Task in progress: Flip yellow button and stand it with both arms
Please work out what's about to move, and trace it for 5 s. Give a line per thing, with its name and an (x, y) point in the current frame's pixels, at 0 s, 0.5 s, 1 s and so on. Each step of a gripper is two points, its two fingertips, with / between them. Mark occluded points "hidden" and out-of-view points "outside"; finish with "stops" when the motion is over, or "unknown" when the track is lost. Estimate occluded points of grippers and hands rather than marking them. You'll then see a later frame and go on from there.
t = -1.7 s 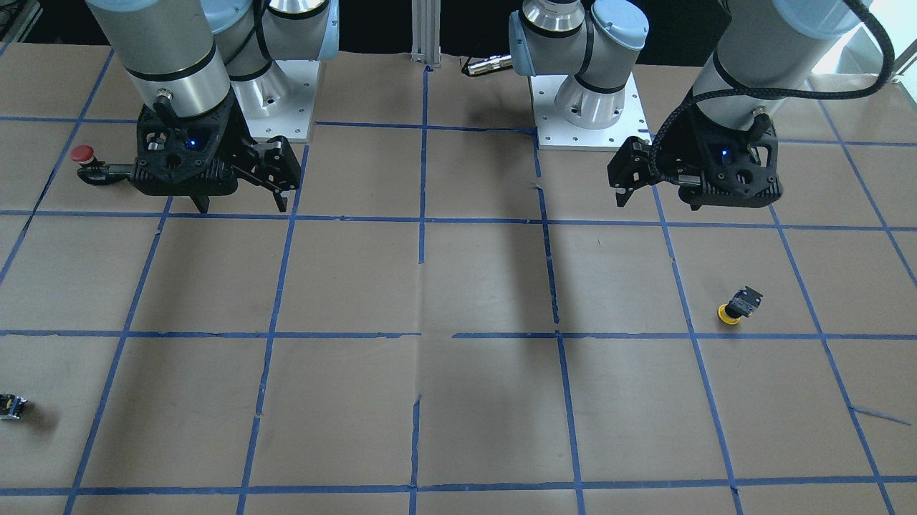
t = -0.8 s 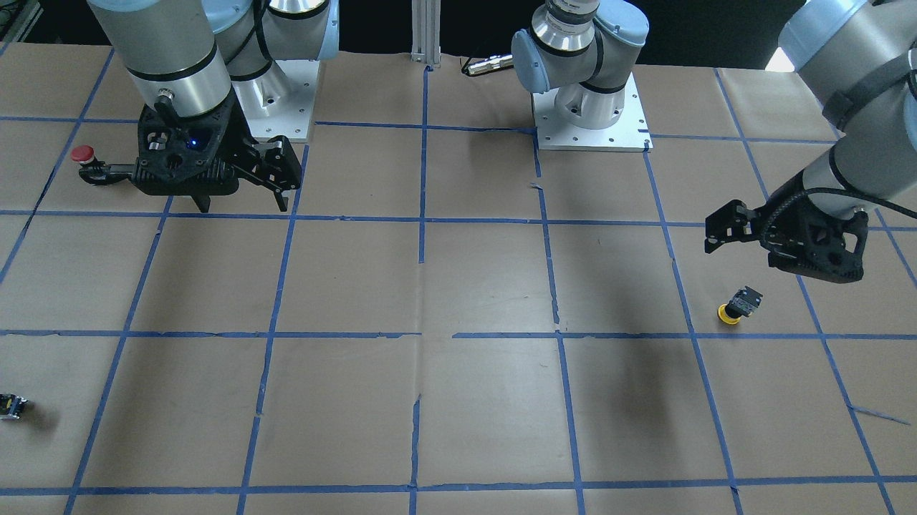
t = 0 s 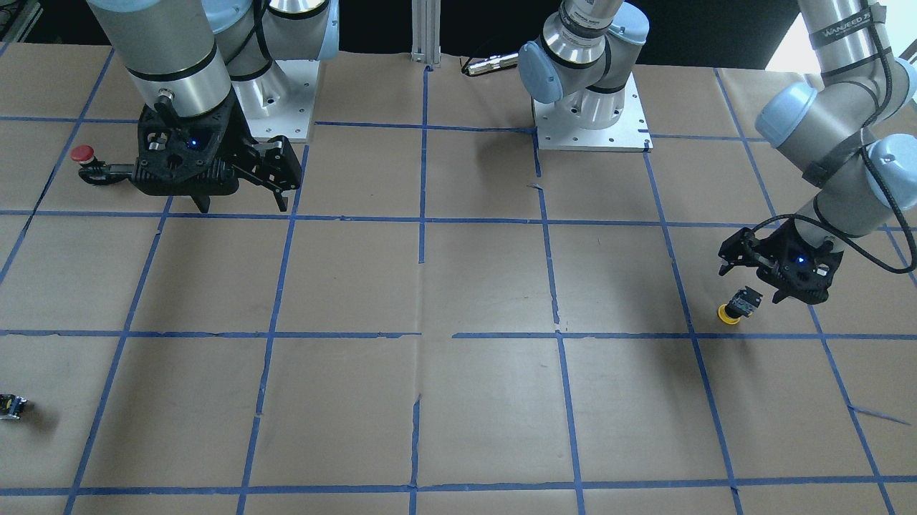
yellow push button: (739, 306) (742, 306) (744, 306) (746, 306) (673, 271) (579, 226) (471, 176) (442, 152) (427, 133) (417, 120) (418, 119)
robot's left gripper: (771, 296)/(722, 272) (767, 310)/(722, 284) (751, 308)/(726, 294) (759, 307)/(738, 296) (700, 272)/(681, 262) (579, 226)/(560, 217) (481, 177)/(467, 163) (440, 133)/(432, 113) (429, 123)/(425, 101) stops
robot's right gripper: (282, 208)/(211, 208) (282, 207)/(211, 208) (282, 207)/(211, 208) (282, 207)/(210, 208) (279, 208)/(207, 209) (264, 211)/(194, 208) (239, 213)/(188, 207) (284, 183)/(262, 180) (344, 125)/(344, 129) (374, 96)/(372, 104) (377, 110)/(382, 114)

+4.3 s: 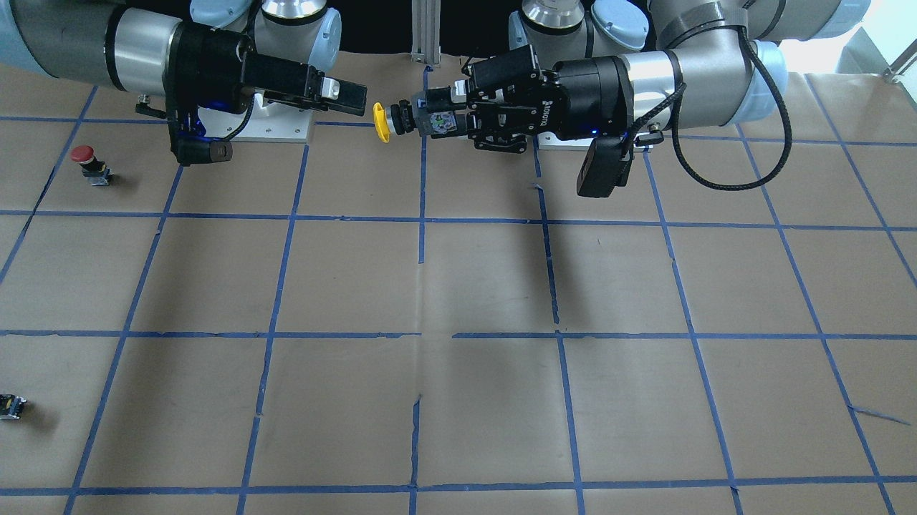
yellow push button: (417, 120) (418, 119) (418, 118) (420, 118) (416, 122) (402, 131) (387, 141) (346, 161) (285, 190) (214, 212) (127, 219)
robot's left gripper: (428, 127)/(424, 104) (428, 127)/(424, 105) (427, 123)/(424, 100) (429, 124)/(426, 101) (432, 127)/(429, 104) (439, 132)/(434, 94) (477, 160)/(460, 123) (523, 189)/(493, 165) (576, 211)/(533, 200) (621, 223)/(564, 218) (644, 215)/(579, 212)
robot's right gripper: (368, 100)/(368, 107) (378, 102)/(379, 108) (382, 120)/(387, 122) (400, 117)/(401, 121) (411, 116)/(411, 118) (410, 114)/(410, 117) (390, 125)/(387, 130) (349, 171)/(334, 176) (297, 194)/(275, 204) (211, 209)/(189, 225) (127, 217)/(109, 238)

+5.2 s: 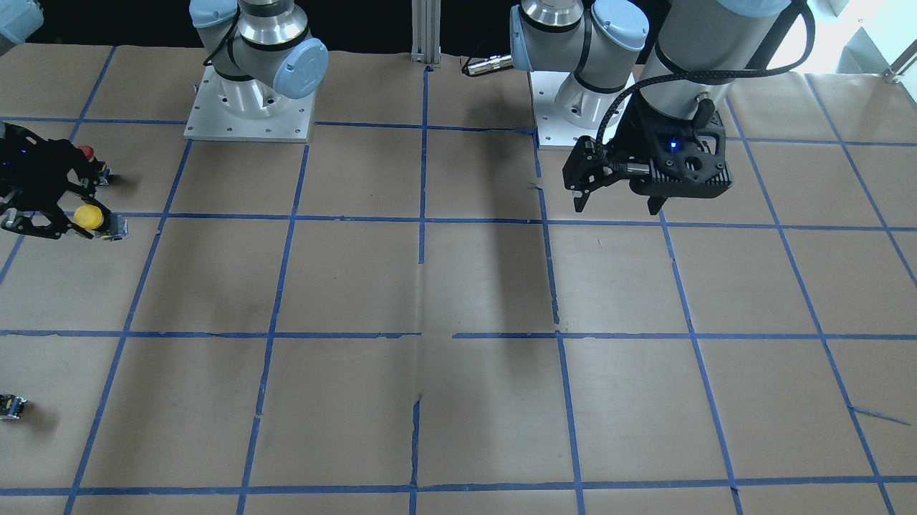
yellow push button: (99, 222) (70, 235) (43, 248) (48, 249) (54, 251) stops
robot's left gripper: (647, 210)/(581, 207) (656, 185)/(589, 183) (661, 171)/(593, 168) (666, 165)/(597, 160) (671, 164)/(601, 156) (676, 182)/(608, 175) (679, 193)/(612, 190) stops
robot's right gripper: (108, 215)/(92, 236) (64, 212)/(59, 233) (38, 239)/(44, 256) (47, 246)/(56, 260) (55, 244)/(64, 257) (21, 233)/(39, 265) outside (24, 193)/(36, 246) (97, 168)/(82, 233) (209, 158)/(156, 217) (276, 151)/(196, 180)

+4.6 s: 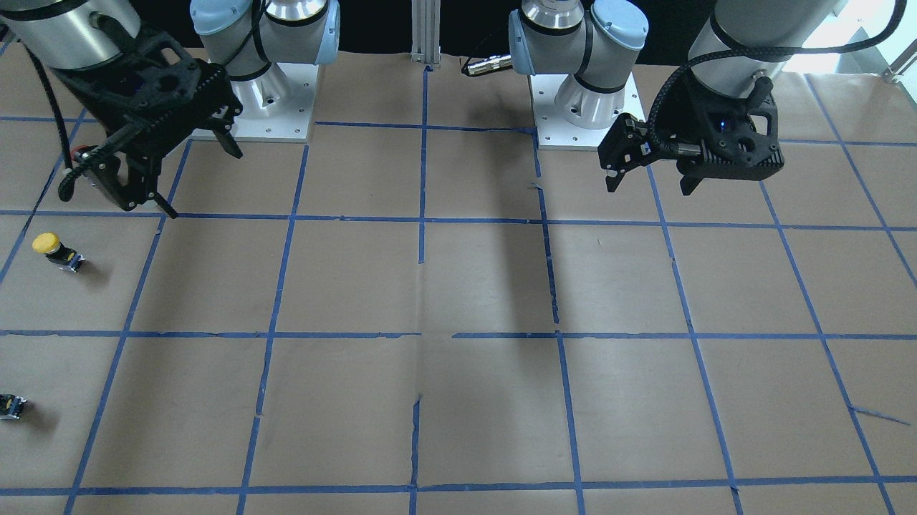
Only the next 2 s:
robot's right gripper: (231, 158)/(171, 213) (278, 149)/(196, 170) (271, 140)/(191, 143) stops

